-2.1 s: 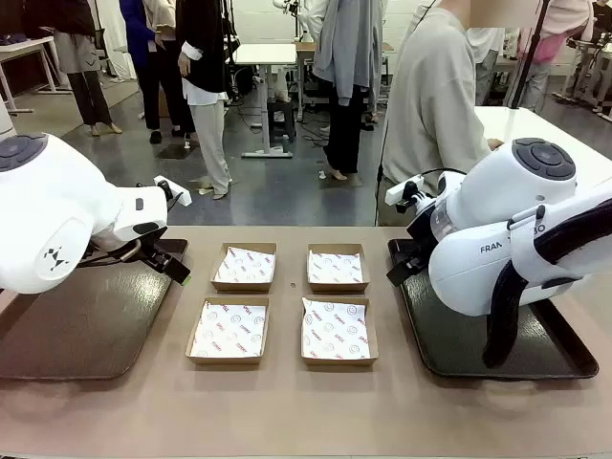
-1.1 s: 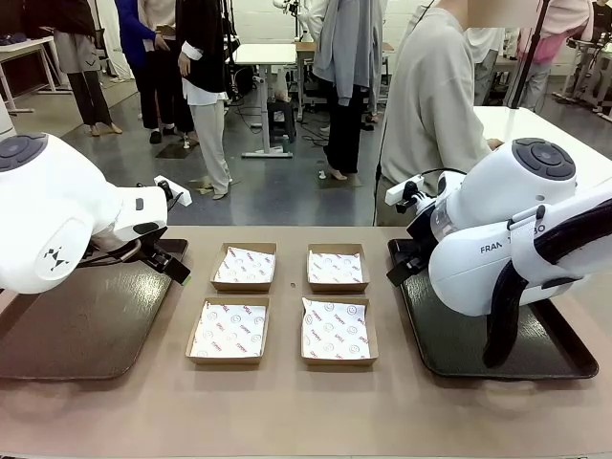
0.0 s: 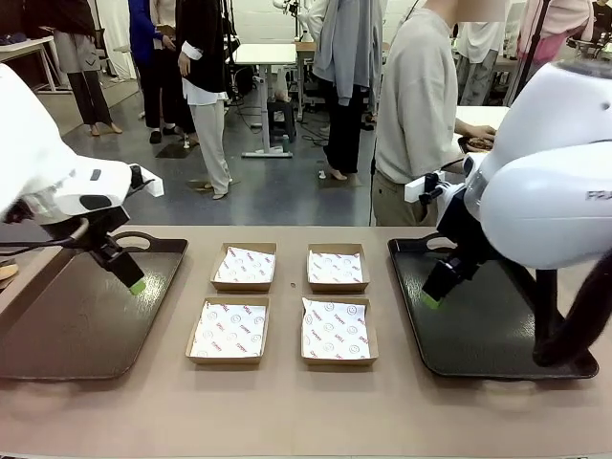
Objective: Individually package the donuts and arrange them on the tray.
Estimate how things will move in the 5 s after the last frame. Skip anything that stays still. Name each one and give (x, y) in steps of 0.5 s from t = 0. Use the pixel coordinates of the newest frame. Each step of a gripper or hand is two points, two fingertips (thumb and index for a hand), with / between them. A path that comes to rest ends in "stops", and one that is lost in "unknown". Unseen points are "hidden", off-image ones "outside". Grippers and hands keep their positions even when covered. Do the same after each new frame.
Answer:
small black serving tray: (488, 155) (469, 154) (441, 162) (371, 157) (315, 156) (302, 166) (290, 177) (280, 185) (274, 188) (276, 191) (285, 183)
dark purple donut with white drizzle: hidden hidden (432, 162) (353, 157) (293, 151) (277, 162) (262, 173) (252, 184) (246, 188) (250, 193) (258, 182)
yellow sprinkled donut: hidden (452, 150) (407, 150) (344, 144) (300, 139) (287, 148) (273, 157) (259, 164) (251, 168) (254, 172) (263, 163)
red glazed donut: hidden hidden (462, 155) (391, 157) (332, 156) (322, 167) (312, 179) (306, 188) (299, 191) (302, 195) (311, 186)
chocolate sprinkled donut: (481, 144) (466, 141) (437, 144) (381, 144) (338, 142) (329, 152) (320, 161) (310, 168) (302, 170) (305, 174) (312, 165)
hand on the left: outside (462, 169)/(454, 177) (404, 170)/(390, 169) (321, 158)/(312, 157) (267, 145)/(258, 150) (248, 157)/(238, 161) (230, 168)/(218, 172) (215, 179)/(204, 183) (208, 185)/(197, 188) (211, 188)/(201, 194) (220, 178)/(210, 182)
hand on the right: (492, 139)/(501, 135) (494, 140)/(502, 137) (477, 149)/(484, 147) (418, 154)/(425, 156) (368, 157)/(375, 162) (363, 168)/(370, 173) (357, 178)/(365, 185) (351, 186)/(360, 192) (344, 186)/(354, 193) (347, 188)/(356, 196) (351, 184)/(362, 188)
robot's left gripper: (139, 290)/(111, 264) (139, 291)/(110, 266) (123, 227)/(109, 243) (49, 196)/(58, 244) (4, 212)/(14, 263) outside/(1, 271) stops
robot's right gripper: (464, 277)/(431, 302) (465, 277)/(431, 301) (490, 265)/(473, 250) (555, 272)/(568, 234) (599, 298)/outside (605, 301)/outside stops

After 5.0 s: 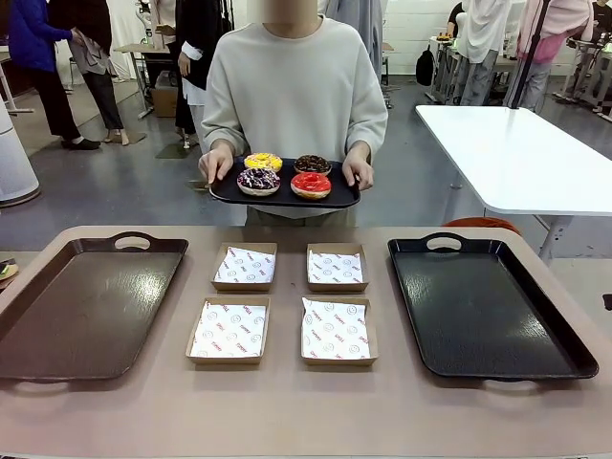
small black serving tray: (285, 183) (297, 177) (302, 173) (303, 171) stops
dark purple donut with white drizzle: (258, 182) (271, 177) (276, 173) (278, 171) (274, 170) stops
yellow sprinkled donut: (263, 163) (274, 159) (280, 155) stops
red glazed donut: (311, 186) (321, 181) (326, 176) (327, 174) (323, 173) stops
chocolate sprinkled donut: (312, 165) (321, 162) (326, 158) stops
hand on the left: (220, 178)/(210, 182) (234, 173)/(226, 177) (240, 170)/(231, 175) (241, 168)/(232, 173) (238, 167)/(229, 171) (238, 166)/(228, 170) stops
hand on the right: (351, 184)/(362, 188) (361, 178)/(370, 183) (364, 175)/(374, 180) (365, 173)/(374, 178) (362, 172)/(371, 176) stops
robot's right gripper: (605, 301)/outside (574, 276)/(574, 236) (472, 263)/(436, 238) (425, 300)/(380, 290) (416, 310)/(368, 304) (415, 310)/(367, 303) (414, 312)/(366, 305) (402, 323)/(352, 318) (398, 327)/(351, 323) (385, 330)/(362, 328) (378, 329)/(370, 328)

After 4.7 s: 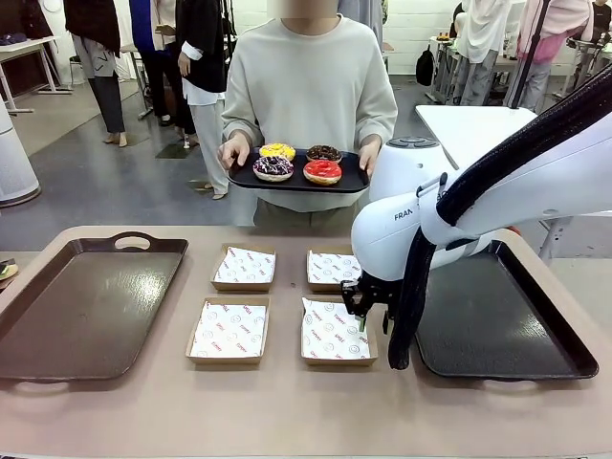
paper-lined cardboard box: (338, 331) (338, 329) (337, 327) (338, 279) (340, 231) (341, 203) stops
small black serving tray: (298, 169) (300, 169) (301, 168) (300, 169) (299, 169) (298, 171) (300, 177) (300, 178) (301, 180) (300, 182) (293, 184)
dark purple donut with white drizzle: (274, 168) (275, 168) (276, 167) (275, 168) (273, 170) (272, 172) (274, 178) (285, 144) (331, 197) (335, 203) (336, 205)
yellow sprinkled donut: (277, 152) (279, 152) (280, 151) (278, 152) (277, 153) (274, 155) (276, 162) (275, 164) (274, 166) (274, 168) (270, 170)
red glazed donut: (322, 171) (324, 171) (325, 170) (324, 171) (322, 171) (320, 172) (321, 178) (321, 179) (323, 180) (324, 181) (317, 184)
chocolate sprinkled donut: (324, 155) (325, 154) (326, 153) (325, 153) (323, 154) (321, 155) (322, 161) (322, 161) (323, 163) (321, 164) (317, 166)
hand on the left: (240, 164)/(228, 168) (241, 163)/(229, 168) (243, 163)/(230, 167) (243, 161)/(229, 167) (242, 159)/(228, 167) (261, 149)/(244, 160) (294, 174)/(286, 186) (306, 142)/(299, 149) (354, 182)/(349, 201) (326, 163)/(318, 176) (229, 181)/(222, 189)
robot's right gripper: (381, 329)/(365, 328) (375, 329)/(374, 328) (373, 320)/(372, 320) (386, 255)/(385, 255) (381, 192)/(381, 192) (375, 191)/(374, 191) stops

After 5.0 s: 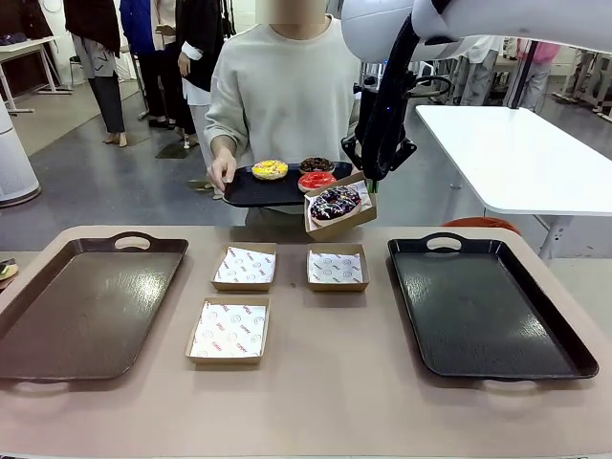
paper-lined cardboard box: (340, 207) (356, 203) (450, 239) (466, 272) (469, 279) (472, 284) (472, 284) (472, 284) (477, 292) (483, 302) (489, 313)
small black serving tray: (293, 184) (282, 186) (282, 183) (294, 180) (304, 175) (312, 171) (310, 169) (311, 170) (309, 171) (306, 171) (304, 171)
dark purple donut with white drizzle: (336, 205) (351, 202) (441, 238) (457, 273) (461, 281) (464, 288) (464, 288) (464, 288) (469, 295) (475, 303) (481, 314)
yellow sprinkled donut: (270, 170) (258, 170) (258, 167) (270, 164) (281, 160) (289, 156) (287, 155) (287, 155) (285, 155) stops
red glazed donut: (317, 184) (305, 186) (306, 184) (318, 181) (328, 176) (335, 172) (334, 170) (335, 171) (333, 172) (330, 172) (328, 171)
chocolate sprinkled donut: (317, 166) (306, 169) (306, 167) (318, 164) (328, 161) (335, 157) (333, 156) (333, 155) (331, 155) stops
hand on the left: (229, 181)/(222, 189) (220, 182)/(210, 186) (219, 178)/(210, 182) (231, 173)/(222, 178) (243, 168)/(234, 171) (252, 163)/(243, 166) (250, 163)/(240, 166) (251, 163)/(242, 167) (250, 164)/(240, 167) stops
hand on the right: (353, 175)/(361, 182) (342, 179)/(353, 185) (343, 182)/(354, 186) (354, 179)/(365, 184) (363, 176)/(374, 180) (370, 173)/(380, 177) (368, 171)/(379, 175) (369, 170)/(379, 174) (367, 171)/(378, 174) stops
robot's left gripper: outside/(5, 272) (21, 219)/(17, 266) (93, 205)/(59, 241) (157, 242)/(108, 257) (191, 265)/(140, 274) (205, 294)/(154, 298) (212, 326)/(163, 329) (223, 328)/(175, 333) (221, 331)/(172, 335) stops
robot's right gripper: (373, 190)/(372, 190) (393, 186)/(392, 186) (480, 220)/(480, 220) (501, 261)/(500, 261) (507, 275)/(506, 275) (507, 275)/(506, 275) (507, 275)/(506, 274) (507, 274)/(506, 274) (507, 274)/(506, 274) (511, 283)/(510, 282) (529, 305)/(528, 304)

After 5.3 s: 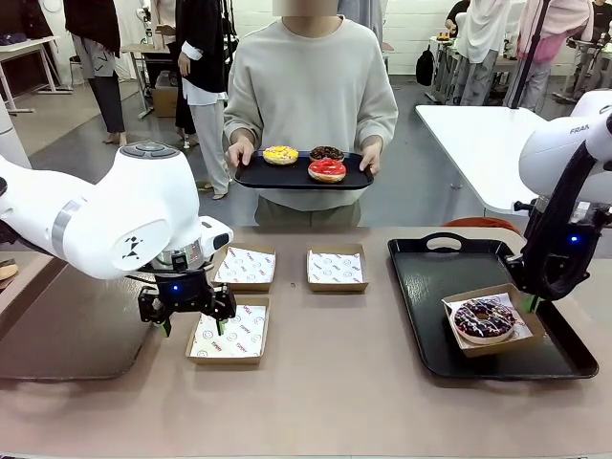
paper-lined cardboard box: (229, 331) (229, 331) (229, 331) (228, 330) (227, 329) (226, 318) (226, 273) (235, 229) (244, 220) (251, 217) (252, 217)
yellow sprinkled donut: (280, 155) (281, 155) (282, 154) (282, 153) (282, 153) (281, 153) (280, 151) (280, 147) (281, 150) (281, 153) (270, 176)
hand on the left: (245, 164)/(235, 166) (246, 163)/(236, 166) (247, 162)/(237, 166) (247, 162)/(238, 165) (247, 161)/(237, 165) (246, 160)/(236, 164) (246, 159)/(236, 162) (249, 153)/(236, 159) (285, 130)/(274, 142) (295, 144)/(289, 154) (288, 173)/(281, 183)
robot's left gripper: (221, 333)/(171, 335) (222, 335)/(173, 336) (213, 337)/(184, 338) (209, 337)/(186, 338) (198, 337)/(197, 337) (195, 332)/(195, 332) (192, 276)/(191, 276) (202, 229)/(201, 229) (212, 220)/(211, 220) (221, 216)/(220, 216) (219, 215)/(219, 215)
robot's right gripper: (527, 310)/(526, 309) (520, 313)/(519, 313) (532, 316)/(504, 311) (540, 313)/(495, 305) (544, 309)/(496, 300) (542, 297)/(496, 284) (565, 270)/(543, 235) outside outside stops

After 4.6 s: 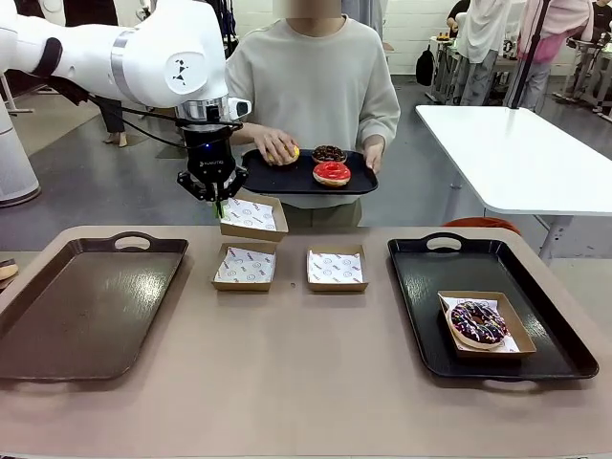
paper-lined cardboard box: (252, 216) (252, 218) (252, 220) (251, 220) (251, 220) (251, 220) (222, 230) (192, 239) (160, 260) (138, 278) (132, 283)
small black serving tray: (309, 171) (307, 170) (305, 169) (300, 171) (294, 172) (292, 175) (298, 172) (304, 170) stops
yellow sprinkled donut: (281, 153) (268, 182) (254, 211) (253, 217) (254, 217) (254, 217) (228, 227) (202, 237) (174, 260) (153, 276) (147, 281)
red glazed donut: (332, 173) (330, 172) (328, 171) (323, 172) (317, 173) (316, 176) (321, 173) (327, 171) (330, 169) stops
chocolate sprinkled donut: (329, 155) (328, 154) (326, 154) (321, 156) (315, 158) (314, 160) (320, 158) (326, 155) (330, 154) stops
hand on the left: (296, 146)/(292, 157) (286, 179)/(279, 189) (276, 212)/(266, 222) (257, 191)/(249, 199) (236, 155)/(230, 162) (235, 158)/(229, 164) (237, 160)/(231, 166) (240, 161)/(233, 167) (245, 160)/(238, 165) stops
hand on the right: (369, 166)/(376, 172) (368, 166)/(375, 171) (366, 165)/(373, 170) (361, 166)/(368, 172) (355, 168)/(361, 174) (354, 171)/(361, 177) (360, 169)/(367, 174) (367, 166)/(373, 172) (371, 164)/(377, 171) stops
robot's left gripper: (221, 216)/(220, 216) (219, 215)/(219, 215) (220, 216)/(219, 216) (220, 216)/(219, 216) (220, 216)/(219, 216) (220, 216)/(219, 216) (216, 211)/(215, 211) (160, 226)/(159, 226) (130, 260)/(129, 260) (103, 279)/(102, 279) (98, 283)/(97, 283)
robot's right gripper: outside outside outside outside outside outside (593, 277)/(593, 235) (508, 232)/(488, 197) (433, 219)/(402, 195) (408, 237)/(371, 224) (400, 243)/(362, 230)

